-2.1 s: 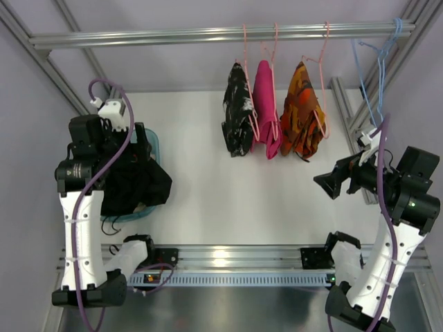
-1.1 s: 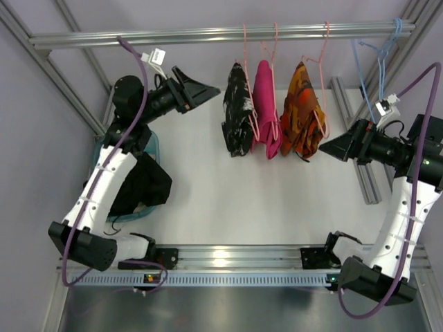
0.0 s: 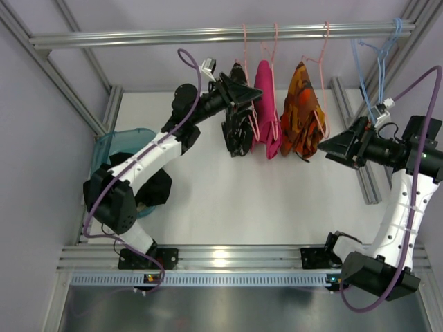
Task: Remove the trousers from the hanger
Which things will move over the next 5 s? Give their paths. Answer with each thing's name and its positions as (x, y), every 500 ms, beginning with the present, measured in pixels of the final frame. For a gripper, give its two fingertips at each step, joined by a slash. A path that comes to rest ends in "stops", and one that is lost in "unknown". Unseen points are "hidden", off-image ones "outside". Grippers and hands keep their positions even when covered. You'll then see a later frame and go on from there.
black and white patterned trousers: (238, 112) (239, 106) (241, 91) (239, 103) (234, 115) (231, 117) (227, 117) (223, 117) (227, 131) (224, 137) (224, 137)
pink wire hanger: (248, 90) (250, 86) (252, 76) (244, 97) (239, 109) (234, 113) (230, 112) (225, 112) (222, 117) stops
robot's left gripper: (262, 96)/(263, 92) (265, 96)/(265, 96) (267, 82)/(267, 82) (257, 114)/(257, 114) (249, 126)/(249, 126) (246, 127)/(246, 127) (240, 121)/(240, 121) (238, 122)/(238, 122) (216, 115)/(223, 120) (188, 142)/(203, 159) (210, 150)/(221, 165)
robot's right gripper: (318, 145)/(326, 155) (317, 148)/(324, 158) (318, 147)/(319, 155) (317, 123)/(315, 125) (269, 94)/(265, 100) (234, 95)/(231, 100) (233, 99)/(233, 101) (217, 98)/(217, 100) (210, 106)/(210, 106) stops

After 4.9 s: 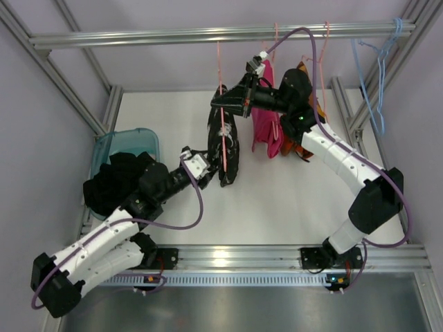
robot's left gripper: (208, 151)/(219, 167) (211, 140)/(217, 146) (208, 135)/(217, 141) (204, 129)/(217, 137) (205, 129)/(221, 138) (202, 129)/(217, 139) (207, 134)/(220, 143) (206, 134)/(222, 145) (208, 138)/(223, 149) (205, 137)/(219, 145) (203, 135)/(218, 144)

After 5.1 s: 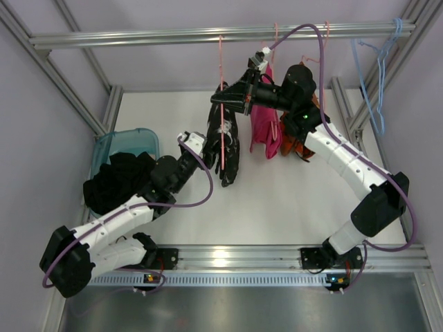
black and white patterned trousers: (223, 135) (223, 135) (222, 134) (220, 130) (216, 124) (201, 100) (134, 88) (69, 136) (79, 172) (114, 172) (126, 170)
pink wire hanger: (222, 115) (222, 115) (222, 115) (223, 116) (225, 121) (225, 131) (228, 138) (232, 141) (238, 137) (258, 124) (301, 112)
robot's left gripper: (203, 135)/(218, 144) (202, 135)/(218, 145) (204, 132)/(220, 142) (211, 131)/(212, 132) (208, 110)/(210, 111) (191, 75)/(192, 76) (116, 43)/(117, 42) (33, 124)/(34, 123) (62, 154)/(64, 153) (108, 141)/(109, 140) (113, 153)/(138, 152)
robot's right gripper: (210, 99)/(210, 99) (210, 99)/(210, 99) (210, 99)/(210, 99) (211, 99)/(211, 99) (218, 112)/(218, 112) (221, 129)/(221, 129) (222, 138)/(222, 138) (225, 141)/(225, 141) (231, 143)/(231, 143) (249, 136)/(249, 136) (288, 127)/(288, 127)

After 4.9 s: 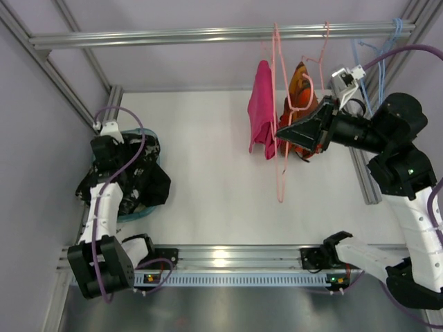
pink wire hanger: (285, 113) (328, 117) (330, 133) (336, 119) (353, 103) (341, 120) (312, 129) (288, 147) (281, 170) (278, 176) (266, 162)
robot's left gripper: (117, 155)/(129, 153) (118, 129)/(145, 135) (124, 118)/(150, 126) (127, 118)/(153, 126) (133, 108)/(157, 119) (198, 103)/(213, 128) (224, 106)/(232, 141) (256, 113)/(260, 148) (273, 131)/(274, 151) (264, 145)/(264, 145) (239, 122)/(239, 122)
robot's right gripper: (277, 132)/(277, 132) (323, 135)/(323, 135) (318, 136)/(318, 136) (329, 115)/(329, 115) (346, 98)/(346, 98) (331, 131)/(331, 131) (305, 140)/(305, 140) (281, 155)/(281, 155) (275, 175)/(275, 175) (274, 164)/(272, 162) (282, 159)/(289, 143)

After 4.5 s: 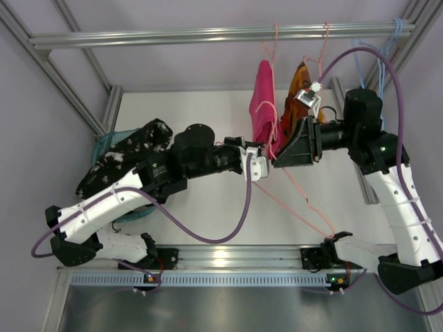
pink wire hanger: (278, 176) (266, 162) (253, 148) (269, 139) (316, 117) (363, 96) (371, 96) (365, 92) (362, 81) (370, 77) (365, 78)
robot's left gripper: (264, 145)/(264, 145) (239, 122)/(239, 122) (232, 118)/(232, 118) (234, 119)/(234, 120) (215, 93)/(232, 124) (184, 76)/(212, 103) (197, 92)/(221, 117) (195, 98)/(219, 123) (196, 104)/(220, 128) (198, 106)/(221, 130) (194, 115)/(217, 133)
robot's right gripper: (274, 164)/(272, 162) (282, 159)/(290, 143) (279, 177)/(287, 160) (276, 169)/(276, 169) (289, 168)/(289, 168) (355, 157)/(355, 157) (379, 148)/(379, 148) (367, 121)/(367, 121) (365, 110)/(365, 110) (372, 106)/(372, 106) (362, 120)/(369, 120)

